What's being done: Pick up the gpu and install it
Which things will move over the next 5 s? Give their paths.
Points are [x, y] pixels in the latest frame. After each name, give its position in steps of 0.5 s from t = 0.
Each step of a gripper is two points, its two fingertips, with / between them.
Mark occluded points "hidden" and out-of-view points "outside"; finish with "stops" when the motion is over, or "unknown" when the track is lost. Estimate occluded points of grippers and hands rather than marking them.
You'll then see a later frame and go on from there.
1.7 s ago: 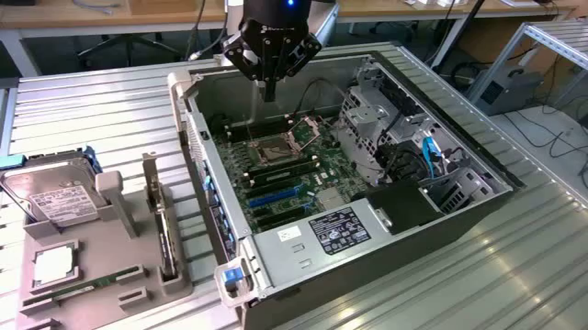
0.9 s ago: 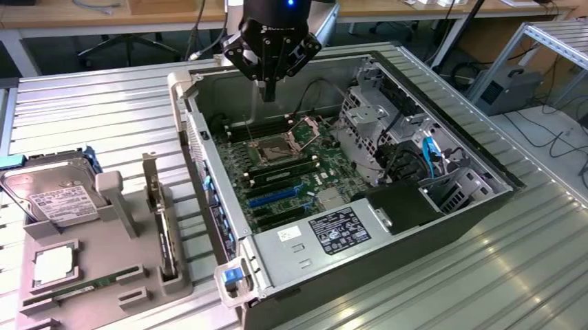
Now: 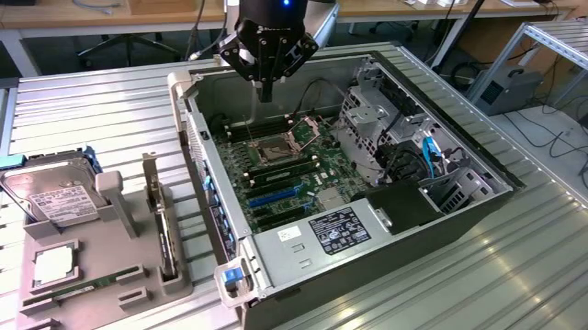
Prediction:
gripper: [264, 94]/[264, 94] [255, 95]/[255, 95] [244, 97]/[244, 97] [234, 99]/[234, 99] [219, 102]/[219, 102] [211, 103]/[210, 103] [201, 105]/[200, 105] [191, 107]/[190, 107] [177, 109]/[177, 109] [159, 113]/[158, 113] [158, 113]/[157, 113]

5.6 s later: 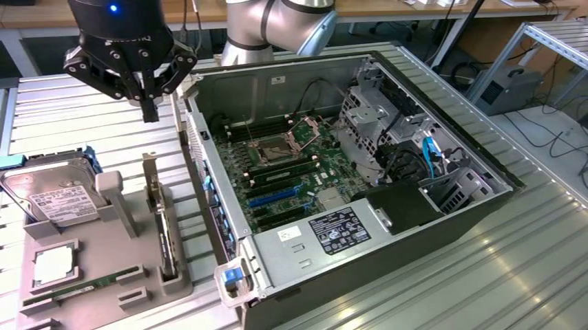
gripper: [152, 114]/[152, 114] [150, 114]/[150, 114] [141, 116]/[141, 116] [137, 116]/[137, 116] [139, 123]/[138, 123] [141, 135]/[141, 135] [143, 142]/[142, 142] [145, 154]/[145, 154] [146, 165]/[145, 165] [138, 175]/[137, 175] [135, 180]/[135, 180]

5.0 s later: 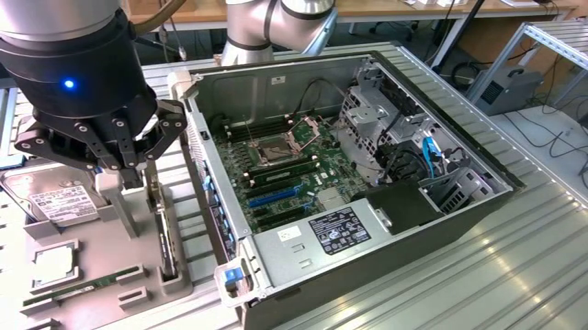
gripper: [135, 180]/[135, 180] [135, 180]/[135, 180] [135, 180]/[135, 180] [140, 179]/[130, 181] [152, 178]/[119, 184] [155, 186]/[123, 192] [157, 191]/[126, 198] [159, 197]/[129, 204] [161, 203]/[132, 209] [162, 207]/[134, 213] [164, 212]/[136, 218]

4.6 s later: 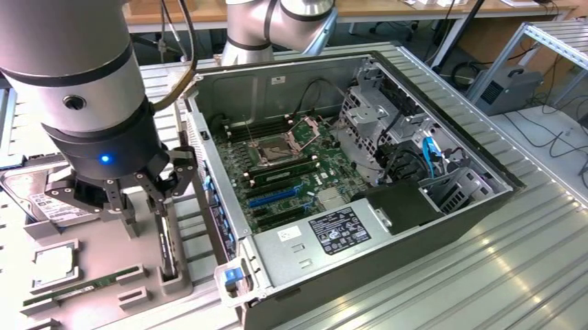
gripper: [163, 208]/[134, 214] [164, 212]/[136, 219] [170, 215]/[143, 221] [171, 219]/[145, 225] [172, 222]/[147, 228] [171, 218]/[146, 224] [172, 219]/[148, 225] [174, 221]/[149, 227] [175, 225]/[152, 231] stops

